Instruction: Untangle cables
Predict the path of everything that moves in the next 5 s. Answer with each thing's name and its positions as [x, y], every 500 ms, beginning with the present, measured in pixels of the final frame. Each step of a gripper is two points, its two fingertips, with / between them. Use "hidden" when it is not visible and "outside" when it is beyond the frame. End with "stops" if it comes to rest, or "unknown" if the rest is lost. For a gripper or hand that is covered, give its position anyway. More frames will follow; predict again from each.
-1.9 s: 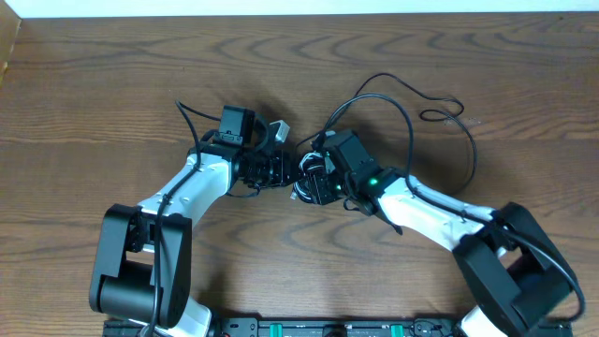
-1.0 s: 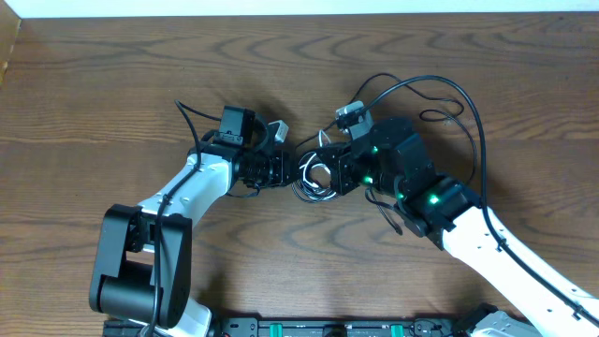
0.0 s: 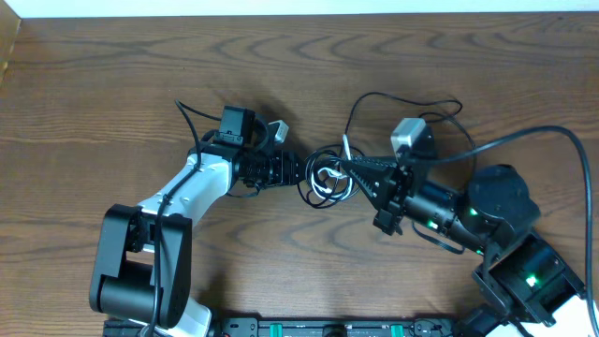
black cable: [373, 158] [365, 158] [353, 159] [345, 159] [341, 159] stops
white cable: [332, 176] [329, 178] [328, 178] [349, 178] [351, 180] [318, 180] [309, 179] [304, 178] [308, 178] [312, 179] [307, 177]
robot's left gripper: [290, 176]/[309, 174] [286, 174]/[288, 174] [242, 174]/[244, 174] [209, 179]/[211, 179] [209, 180]/[211, 179] [208, 179]/[210, 178] [208, 179]/[211, 178] [205, 182]/[217, 174] [237, 167]/[257, 160] [245, 163]/[269, 159] [215, 161]/[244, 152]
robot's right gripper: [343, 163]/[343, 163] [341, 173]/[341, 173] [370, 173]/[370, 173] [427, 173]/[427, 173] [467, 186]/[467, 186] [485, 192]/[487, 192] [393, 188]/[419, 192] [340, 187]/[366, 182] [338, 192]/[364, 187] stops

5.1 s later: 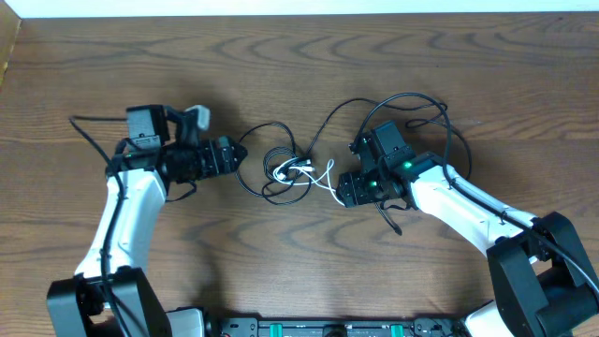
white cable: [306, 177] [306, 177] [306, 177] [305, 176] [303, 174] [303, 174] [303, 174] [303, 169] [304, 164] [305, 160] [301, 159]
robot's left gripper: [220, 157]/[248, 153] [244, 157]/[268, 161] [250, 155]/[273, 160] [254, 156]/[273, 159] [256, 156]/[272, 159] [259, 157]/[273, 160] [260, 157]/[272, 159] [268, 159]/[269, 159] stops
robot's right gripper: [338, 193]/[365, 188] [337, 193]/[366, 188] [337, 193]/[366, 188] [337, 193]/[366, 188] [337, 193]/[366, 187] [337, 193]/[366, 187] [337, 193]/[366, 187] [339, 189]/[363, 183] [331, 166]/[362, 156] [328, 172]/[358, 162] [308, 162]/[326, 162]

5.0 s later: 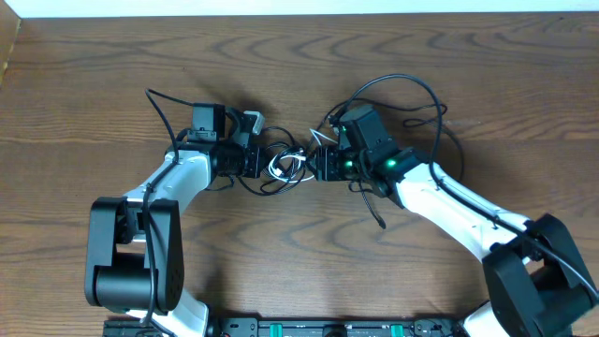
robot's right gripper: [308, 162]/[326, 162] [309, 151]/[318, 157] [300, 151]/[311, 160] [299, 145]/[310, 153] [297, 144]/[304, 148] [294, 147]/[299, 148] [296, 149]/[309, 151] [276, 155]/[290, 154] [283, 142]/[295, 148] [277, 139]/[289, 151] [283, 154]/[283, 154]

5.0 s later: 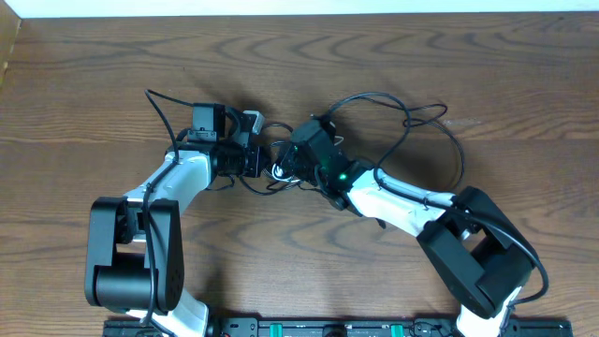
white cable: [301, 163] [312, 166] [320, 167] [317, 166] [311, 165] [307, 164] stops
robot's right gripper: [283, 154]/[283, 154] [315, 167]/[319, 169] [336, 169]/[348, 172] [315, 175]/[321, 176] [320, 170]/[328, 171] [306, 152]/[316, 153] [283, 163]/[292, 164] [293, 172]/[304, 174] [281, 159]/[301, 162] [279, 154]/[295, 158] [277, 151]/[288, 153]

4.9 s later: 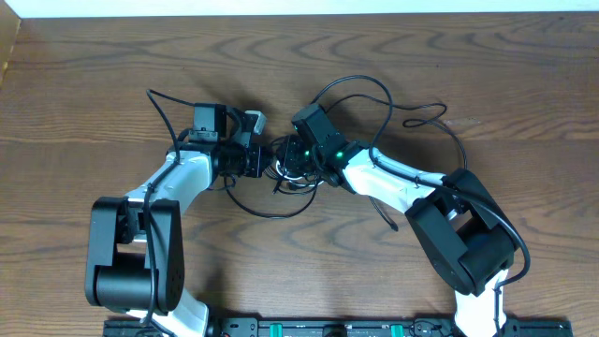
white cable: [303, 164] [303, 164] [303, 161] [297, 138] [312, 148] [307, 157] [307, 157] [305, 156] [306, 158] [317, 166] [318, 167]
robot's right gripper: [278, 152]/[290, 156] [281, 151]/[293, 154] [284, 150]/[284, 150] [310, 129]/[310, 129] [381, 128]/[381, 128] [379, 142]/[409, 140] [305, 137]/[327, 138] [304, 141]/[318, 147] [318, 142]/[319, 142] [359, 174]/[359, 174] [360, 151]/[374, 153]

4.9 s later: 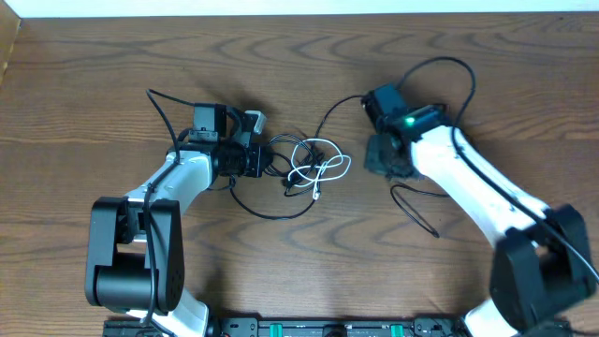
white cable: [317, 166] [321, 170] [325, 175] [328, 175] [320, 170] [323, 169] [324, 170] [321, 167] stops
robot's right gripper: [377, 163]/[387, 165] [287, 151]/[301, 150] [309, 175]/[321, 175] [321, 169]/[336, 170] [325, 168]/[339, 170] [330, 162]/[342, 167] [336, 160]/[349, 166] [342, 156]/[354, 166] [329, 155]/[337, 164] [331, 156]/[342, 168] [334, 145]/[347, 159]

